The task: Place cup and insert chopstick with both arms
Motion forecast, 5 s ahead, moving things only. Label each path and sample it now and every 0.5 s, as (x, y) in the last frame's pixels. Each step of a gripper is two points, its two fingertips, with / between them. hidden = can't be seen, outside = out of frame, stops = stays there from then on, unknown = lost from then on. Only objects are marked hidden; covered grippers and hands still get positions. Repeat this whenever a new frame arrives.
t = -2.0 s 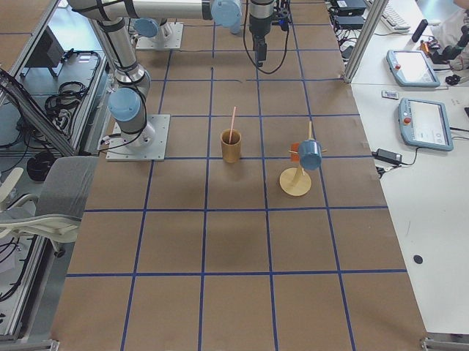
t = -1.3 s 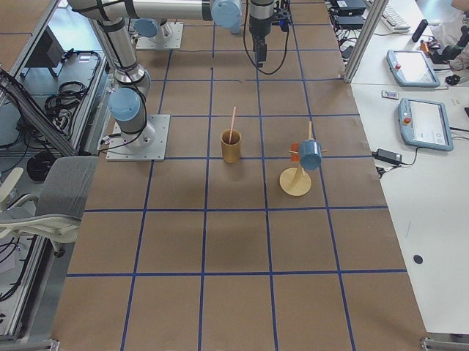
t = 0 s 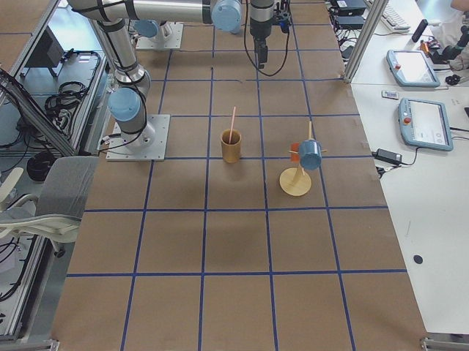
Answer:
light blue cup: (235, 24) (235, 24) (235, 24) (235, 24) (235, 24) (235, 24) (237, 23) (238, 29) (240, 49) (240, 64) (237, 69)
robot's left gripper: outside outside outside (239, 1)/(239, 11) (232, 12)/(230, 21) (231, 18)/(229, 23) (236, 18)/(236, 19) (246, 26)/(246, 27) (247, 48)/(248, 49) (237, 66)/(237, 67) (238, 63)/(238, 66)

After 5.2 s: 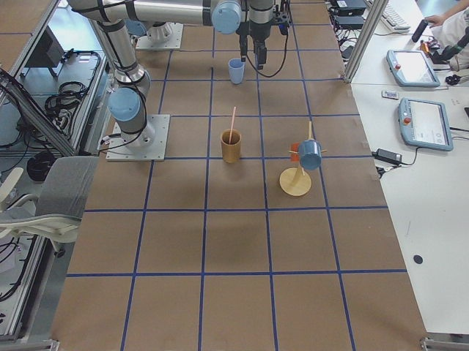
pink chopstick: (232, 131) (232, 131) (232, 131) (232, 131) (232, 131) (232, 131) (232, 131) (232, 132) (233, 129) (233, 126) (234, 116)
robot's left gripper: (243, 52)/(244, 58) (250, 6)/(252, 15) outside stops
robot's right gripper: (256, 54)/(260, 69) (257, 54)/(260, 70) (254, 61)/(262, 74) (244, 84)/(259, 96) (229, 98)/(249, 107) (229, 110)/(250, 115) (229, 111)/(247, 116) (233, 115)/(241, 117) (233, 115)/(237, 116) (234, 114)/(236, 115) (238, 100)/(240, 101)

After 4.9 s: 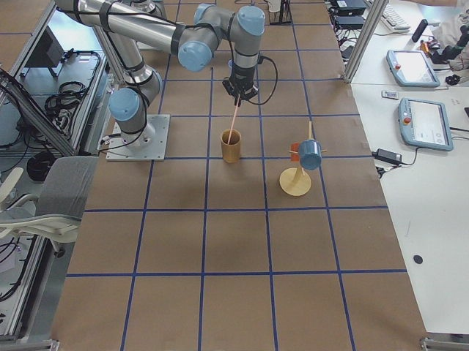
pink chopstick: (233, 123) (238, 89) (240, 67) (241, 54) (242, 45) (241, 50) (240, 55) (239, 59) (239, 60) (243, 61) (243, 61)
robot's right gripper: (236, 105)/(239, 105) (244, 72)/(246, 73) (244, 34)/(246, 36) (240, 22)/(242, 23) (244, 24)/(245, 25) (244, 28)/(246, 29) (243, 34)/(245, 35) (242, 40)/(243, 41) (240, 40)/(242, 41) (239, 37)/(245, 41) (243, 27)/(254, 39)

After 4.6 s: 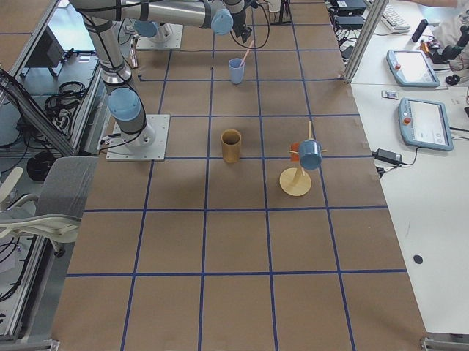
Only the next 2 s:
robot's right gripper: (239, 34)/(247, 41) (246, 28)/(256, 41) (256, 43)/(262, 57) (256, 47)/(259, 61) (254, 47)/(257, 61)

